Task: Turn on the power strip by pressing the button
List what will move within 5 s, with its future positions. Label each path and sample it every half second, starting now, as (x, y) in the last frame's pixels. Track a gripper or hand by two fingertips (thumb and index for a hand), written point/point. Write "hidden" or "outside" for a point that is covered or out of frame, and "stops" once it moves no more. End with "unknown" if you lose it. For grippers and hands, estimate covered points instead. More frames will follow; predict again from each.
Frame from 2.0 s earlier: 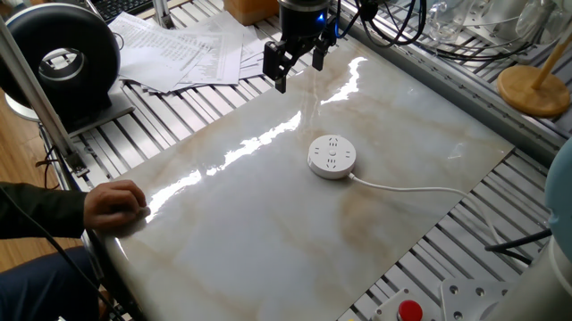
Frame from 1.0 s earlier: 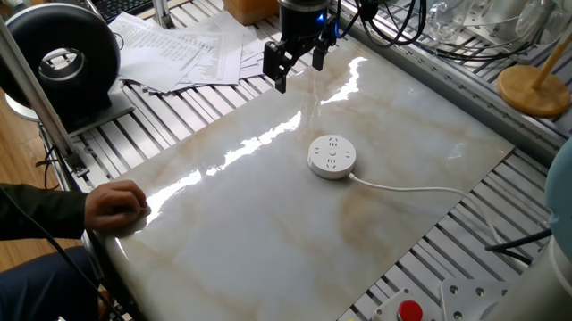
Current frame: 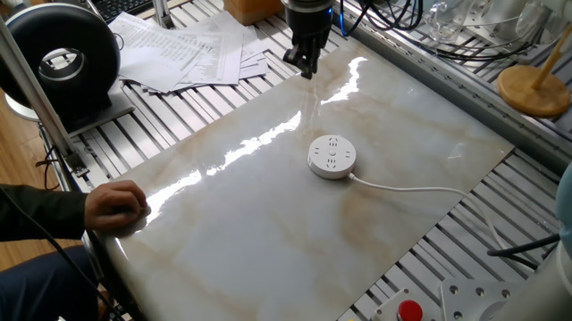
hand on the right: outside outside outside outside outside (88, 203)/(109, 189) (122, 136)/(165, 110) (148, 267)/(170, 261) (158, 265)/(175, 268) (158, 266)/(176, 269) (158, 267)/(182, 266)

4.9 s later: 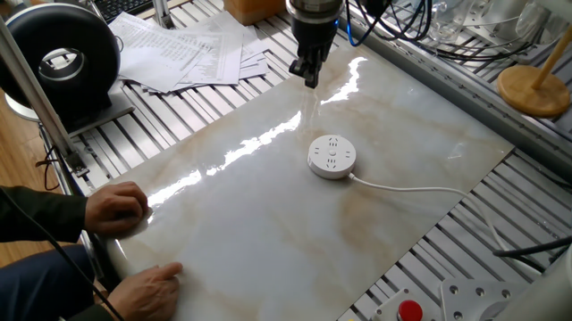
gripper: (310, 86)/(310, 86) (312, 83)/(312, 83) (313, 77)/(314, 76) (311, 73)/(312, 73) (311, 73)/(311, 72) (314, 81)/(314, 80) (315, 83)/(316, 82) (326, 95)/(326, 95) (326, 115)/(326, 115) (323, 130)/(327, 112) (333, 133)/(330, 101)

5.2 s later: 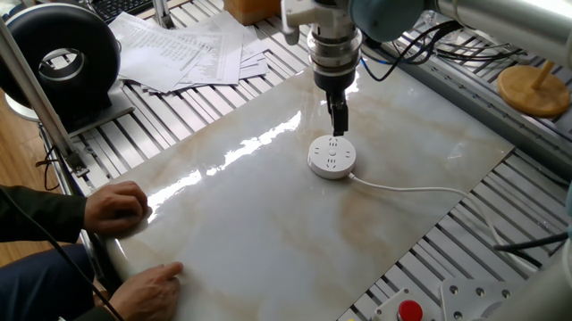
gripper: (336, 134)/(331, 103) (333, 133)/(327, 102) (333, 130)/(325, 99) (331, 127)/(325, 96) (331, 130)/(323, 99) (331, 138)/(324, 108) (333, 145)/(325, 116) (333, 149)/(325, 120) (333, 150)/(325, 121) stops

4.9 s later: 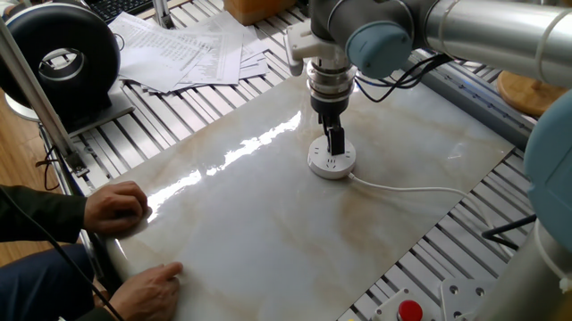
gripper: (331, 153)/(323, 124) (331, 154)/(324, 124) (334, 151)/(326, 122) (335, 151)/(326, 122) (333, 151)/(325, 123) (333, 151)/(324, 123) (332, 151)/(323, 123) (329, 154)/(321, 127) (329, 154)/(321, 127) (329, 146)/(325, 128) (334, 134)/(334, 134)

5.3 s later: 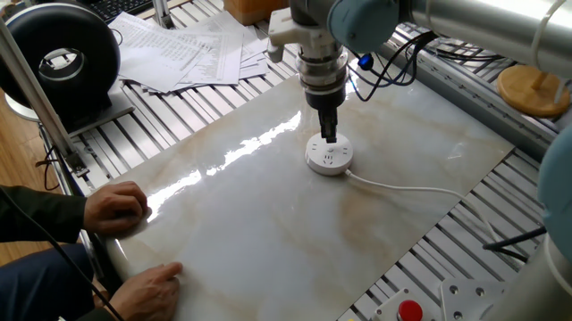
gripper: (331, 141)/(331, 140) (333, 144)/(333, 144) (333, 146)/(333, 145) (333, 147)/(333, 147) (331, 150)/(331, 149) (326, 147)/(326, 147) (325, 130)/(325, 130) (310, 120)/(310, 119) (300, 114)/(300, 114) (292, 110)/(292, 110) (281, 109)/(281, 108)

